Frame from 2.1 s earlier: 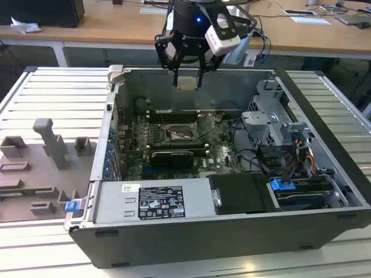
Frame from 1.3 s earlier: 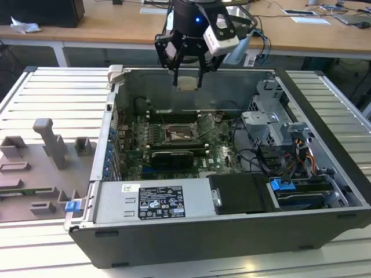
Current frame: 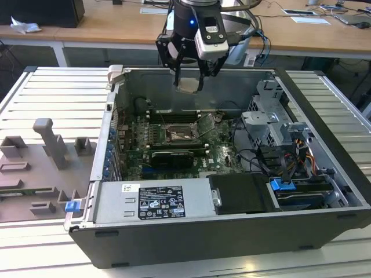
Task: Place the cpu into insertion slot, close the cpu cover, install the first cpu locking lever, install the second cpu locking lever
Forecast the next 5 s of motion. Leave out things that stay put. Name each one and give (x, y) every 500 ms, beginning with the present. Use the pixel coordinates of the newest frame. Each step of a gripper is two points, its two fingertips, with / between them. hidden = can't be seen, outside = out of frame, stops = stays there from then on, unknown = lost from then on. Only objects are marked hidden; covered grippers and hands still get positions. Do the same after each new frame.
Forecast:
silver square CPU: (188, 85) (188, 86) (188, 87) (188, 87) (189, 89) (189, 90) (189, 91) (189, 92) (189, 93) stops
gripper: (198, 90)/(179, 86) (199, 91)/(179, 86) (199, 92)/(180, 87) (199, 93)/(180, 87) (199, 94)/(181, 88) (199, 95)/(181, 89) (199, 96)/(181, 90) (199, 98)/(182, 90) (199, 99)/(182, 91) (199, 100)/(183, 92) (199, 103)/(184, 94)

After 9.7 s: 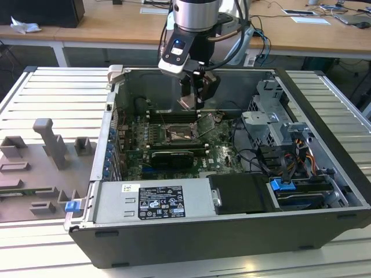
silver square CPU: (191, 102) (191, 103) (191, 104) (191, 105) (191, 106) (191, 107) (191, 108) stops
gripper: (198, 109)/(187, 98) (197, 110)/(187, 99) (197, 112)/(188, 100) (197, 113)/(189, 101) (196, 114)/(189, 102) (196, 115)/(190, 102) (196, 116)/(190, 103) (195, 117)/(191, 104) stops

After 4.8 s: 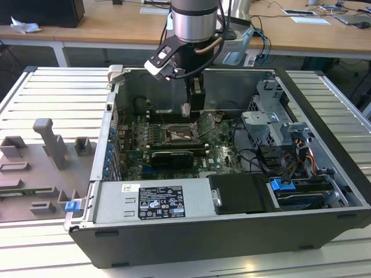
silver square CPU: (192, 110) (192, 111) (192, 112) (192, 113) (192, 115) (191, 117) (189, 118) (187, 120) (185, 121) (184, 122) (183, 123)
gripper: (194, 119)/(192, 106) (194, 119)/(192, 107) (193, 120)/(193, 107) (192, 121)/(194, 109) (193, 124)/(193, 111) (193, 127)/(191, 114) (192, 127)/(190, 115) (189, 129)/(187, 116) (186, 129)/(184, 116) (185, 130)/(183, 118) (184, 132)/(182, 120)

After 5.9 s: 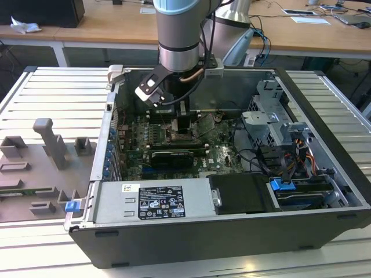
gripper: (183, 134)/(181, 121) (182, 134)/(181, 121) (181, 137)/(179, 125) (182, 139)/(180, 126) (182, 140)/(180, 128) (182, 140)/(180, 128) (182, 140)/(180, 128) (182, 141)/(180, 127) (182, 139)/(180, 125) (182, 136)/(181, 126) (182, 132)/(181, 129)

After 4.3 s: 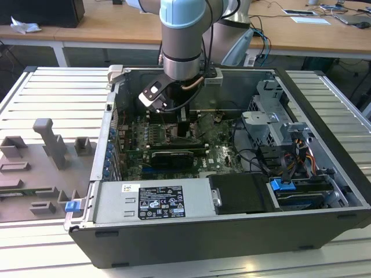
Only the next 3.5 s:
gripper: (182, 138)/(181, 125) (182, 134)/(181, 128) (181, 130)/(181, 130) (181, 130)/(181, 130) (184, 130)/(183, 130) (184, 130)/(184, 129) (184, 128)/(184, 127) (186, 127)/(186, 126)

